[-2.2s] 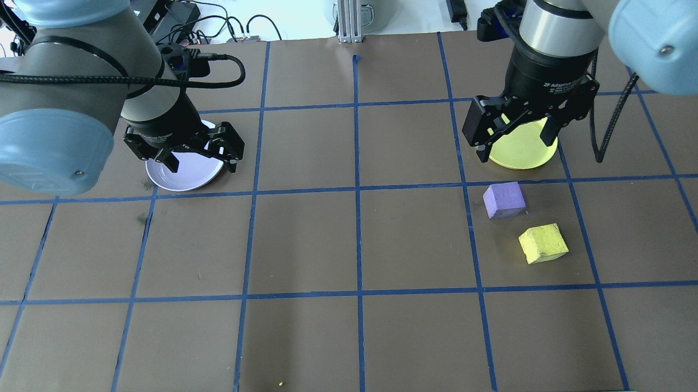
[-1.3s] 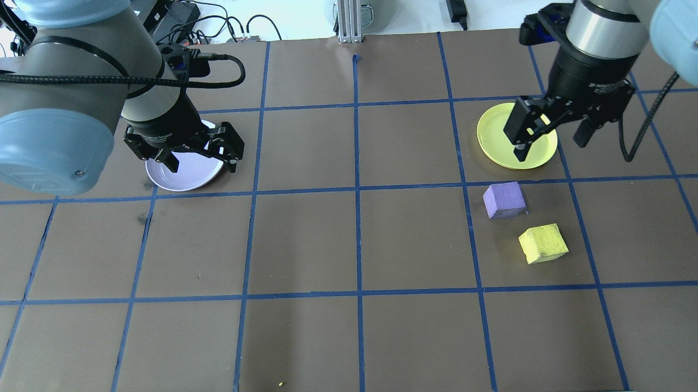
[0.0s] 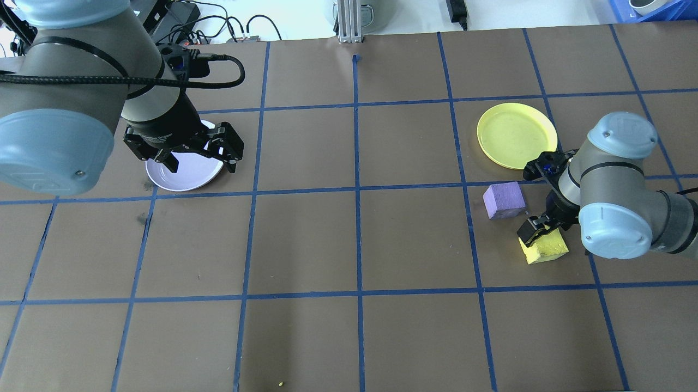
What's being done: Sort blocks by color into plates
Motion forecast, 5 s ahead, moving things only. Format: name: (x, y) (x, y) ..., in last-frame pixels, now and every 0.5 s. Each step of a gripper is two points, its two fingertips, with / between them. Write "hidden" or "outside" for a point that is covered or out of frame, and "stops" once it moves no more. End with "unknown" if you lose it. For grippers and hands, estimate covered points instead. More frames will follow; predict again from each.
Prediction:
yellow block: (543, 243) (561, 219) (561, 162) (538, 133) (524, 133) (521, 134) (520, 134) (520, 134) (520, 134) (520, 134) hidden
robot's right gripper: (536, 245)/(552, 238) (545, 239)/(562, 233) (552, 157)/(576, 151) (512, 135)/(541, 124) (506, 139)/(538, 126) (514, 142)/(550, 130) (508, 179)/(549, 173) (494, 201)/(534, 197) (497, 188)/(538, 183) (494, 192)/(529, 187) (506, 208)/(507, 208)

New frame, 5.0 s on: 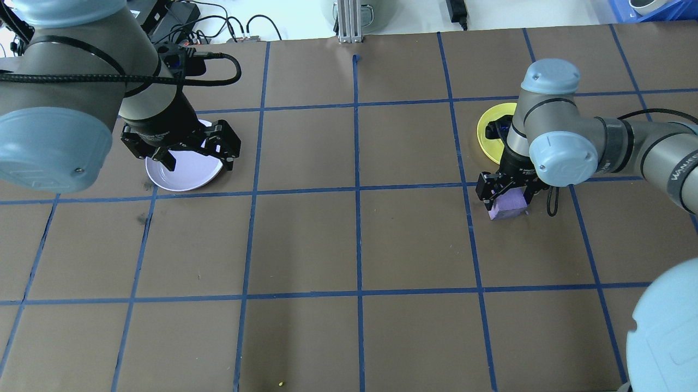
purple block: (506, 201) (460, 201) (382, 207) (331, 228) (323, 232) (322, 232) (322, 232) (322, 232) (322, 232) (323, 231) (321, 225)
robot's left gripper: (175, 167)/(229, 167) (174, 167)/(228, 167) (173, 168)/(227, 168) (168, 168)/(223, 169) (168, 169)/(223, 169) (177, 171)/(231, 165) (233, 189)/(281, 168) (293, 212)/(335, 191) (302, 230)/(343, 213) (316, 237)/(335, 230) (327, 232)/(327, 232)
robot's right gripper: (506, 208)/(507, 208) (472, 202)/(473, 202) (382, 213)/(384, 213) (307, 237)/(342, 230) (305, 237)/(346, 228) (335, 209)/(378, 202) (424, 178)/(473, 174) (497, 166)/(555, 165) (509, 155)/(573, 155) (501, 166)/(564, 166) (498, 169)/(561, 167)

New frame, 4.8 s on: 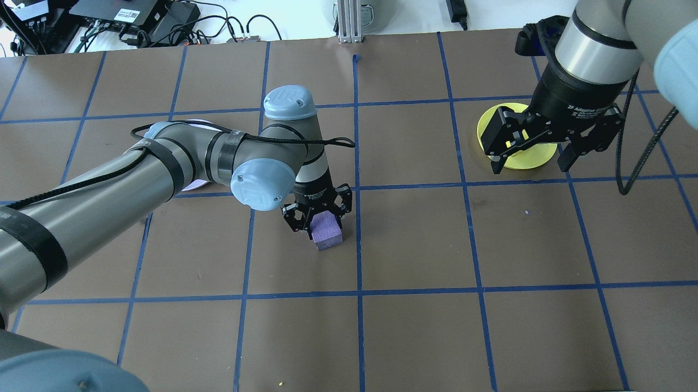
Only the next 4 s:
purple block: (325, 230) (312, 214) (270, 183) (195, 145) (179, 132) (199, 141) stops
robot's left gripper: (327, 234)/(327, 234) (319, 222)/(319, 222) (258, 177)/(258, 177) (190, 148)/(190, 148) (169, 133)/(185, 130) (164, 140)/(201, 135) (153, 132)/(193, 127) (134, 114)/(183, 108) (159, 108)/(215, 103)

